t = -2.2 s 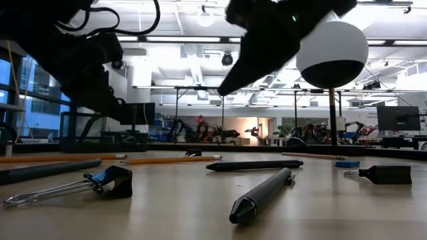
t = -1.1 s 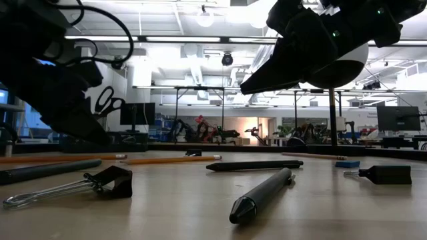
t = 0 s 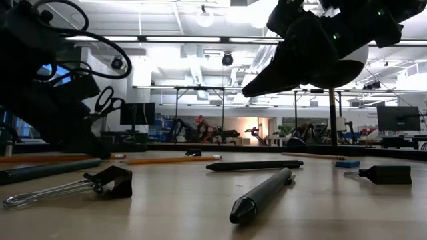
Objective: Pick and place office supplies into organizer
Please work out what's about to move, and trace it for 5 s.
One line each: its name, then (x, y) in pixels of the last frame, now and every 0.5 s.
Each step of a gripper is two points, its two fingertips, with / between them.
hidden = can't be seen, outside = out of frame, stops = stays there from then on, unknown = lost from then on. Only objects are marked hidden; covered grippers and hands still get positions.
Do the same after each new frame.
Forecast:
orange pencil: (62, 158) (63, 158) (69, 131) (91, 75) (103, 36) (106, 28) (106, 29) (105, 29) (109, 34) (114, 40) (117, 46)
robot's left gripper: (104, 163)/(105, 163) (109, 159)/(110, 160) (124, 127)/(124, 127) (144, 43)/(144, 43) outside (144, 1)/(144, 1) (144, 1)/(144, 0) (143, 0)/outside (144, 0)/outside (144, 4)/(144, 2) (140, 7)/outside
robot's right gripper: (242, 93)/(242, 95) (231, 80)/(234, 84) (223, 83)/(225, 89) (201, 17)/(201, 31) (145, 22)/(147, 37) (121, 14)/(125, 28) (124, 10)/(129, 24) (125, 6)/(130, 20) (128, 12)/(130, 16) (129, 20)/(129, 20) (132, 36)/(132, 36)

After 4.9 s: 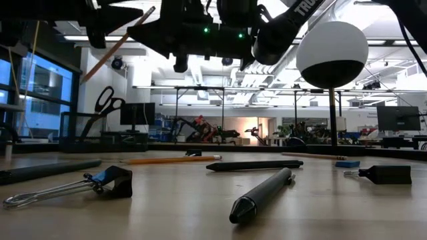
orange pencil: (117, 45) (117, 48) (112, 49) (110, 62) (105, 67) (100, 57) (98, 44) (95, 35) (85, 32) (88, 31) (101, 31)
robot's left gripper: (143, 10)/outside outside outside outside (100, 5)/(100, 4) (98, 34)/(98, 33) (107, 40)/(109, 35) (108, 35)/(108, 34) (93, 29)/(93, 29) (86, 30)/(86, 30) (100, 25)/(100, 25)
robot's right gripper: (131, 33)/(131, 33) (124, 32)/(124, 32) (133, 25)/(134, 25) (112, 47)/(113, 48) (106, 55)/(106, 55) (110, 31)/(110, 31) (99, 19)/(99, 19) (113, 42)/(114, 44) (139, 53)/(141, 55) (195, 40)/(195, 42) (233, 18)/(233, 20)

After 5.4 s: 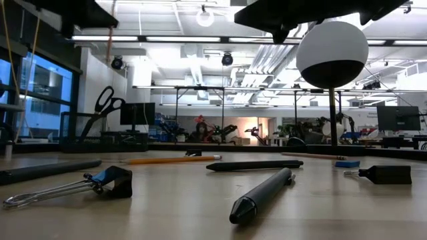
orange pencil: (111, 30) (105, 47) (99, 64) (94, 85) (91, 108) (88, 123) stops
orange pencil: (171, 160) (171, 160) (171, 160) (171, 160) (171, 160) (171, 160) (171, 160) (171, 160) (171, 160) (176, 160) (184, 161)
robot's left gripper: (121, 28)/(121, 28) (119, 49)/(119, 49) (115, 64)/(115, 64) (103, 74)/(104, 74) (100, 90)/(102, 90) (114, 68)/(115, 67) (131, 72)/(131, 70) (145, 98)/(146, 97) (157, 117)/(157, 116) (176, 136)/(176, 135) (179, 159)/(180, 159)
robot's right gripper: (232, 17)/(233, 19) (237, 20)/(237, 21) (237, 11)/(237, 12) (238, 16)/(238, 17) (239, 20)/(239, 22) (242, 31)/(242, 33) (255, 70)/(257, 72) (259, 77)/(260, 79) (262, 80)/(262, 82) (265, 86)/(265, 88) (266, 89)/(266, 91)

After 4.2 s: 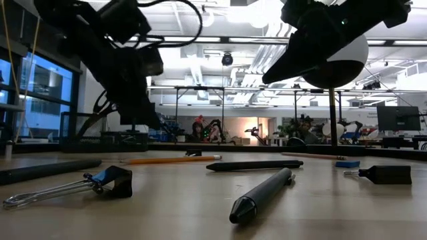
orange pencil: (171, 160) (179, 160) (185, 161) (186, 160) (187, 160) (188, 160) (185, 160) (170, 159) (162, 158) stops
robot's left gripper: (161, 129)/(161, 127) (173, 150)/(174, 150) (181, 157)/(182, 157) (190, 147)/(192, 146) (190, 167)/(193, 167) (186, 171)/(187, 171) (186, 169)/(186, 169) (174, 148)/(174, 148) (167, 156)/(167, 158) (168, 151)/(165, 160) (165, 157)/(164, 159)
robot's right gripper: (262, 80)/(262, 82) (267, 91)/(268, 92) (266, 90)/(267, 92) (271, 96)/(271, 98) (271, 96)/(271, 98) (271, 96)/(271, 98) (270, 96)/(271, 97) (270, 95)/(270, 97) (269, 94)/(270, 96) (269, 94)/(270, 96) (249, 101)/(250, 102)

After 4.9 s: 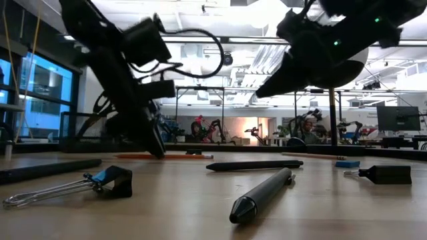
orange pencil: (163, 157) (165, 157) (167, 157) (171, 142) (175, 93) (167, 71) (161, 54) (161, 53) (155, 69) (159, 76) (157, 75)
robot's left gripper: (164, 154)/(162, 158) (158, 166)/(158, 167) (169, 159)/(169, 159) (174, 139)/(174, 139) (175, 93)/(175, 93) (165, 54)/(165, 54) (166, 51)/(166, 51) (166, 48)/(166, 48) (167, 62)/(165, 56) (166, 77)/(165, 72) (165, 80)/(164, 79)
robot's right gripper: (254, 96)/(255, 97) (236, 114)/(237, 115) (232, 106)/(233, 108) (237, 101)/(239, 103) (241, 66)/(243, 71) (233, 45)/(234, 53) (183, 26)/(186, 34) (184, 27)/(184, 28) (171, 41)/(172, 42) (163, 48)/(163, 48) (162, 45)/(162, 45)

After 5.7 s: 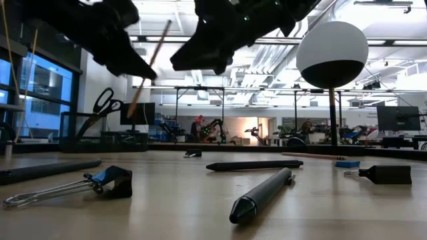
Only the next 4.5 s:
orange pencil: (149, 69) (103, 53) (95, 44) (113, 61) (106, 71) (98, 80) (90, 105) (87, 116) stops
robot's left gripper: (154, 76)/(154, 76) (110, 60)/(110, 60) (103, 50)/(103, 50) (122, 65)/(122, 65) (112, 71)/(112, 71) (105, 67)/(105, 67) (97, 96)/(97, 96) (98, 99)/(102, 100) (106, 79)/(111, 77) (115, 57)/(116, 54)
robot's right gripper: (171, 63)/(173, 69) (174, 68)/(177, 73) (173, 66)/(176, 72) (174, 68)/(177, 73) (180, 80)/(183, 85) (183, 85)/(185, 90) (183, 85)/(185, 90) (183, 85)/(185, 90) (183, 87)/(186, 91) (196, 106)/(199, 108)

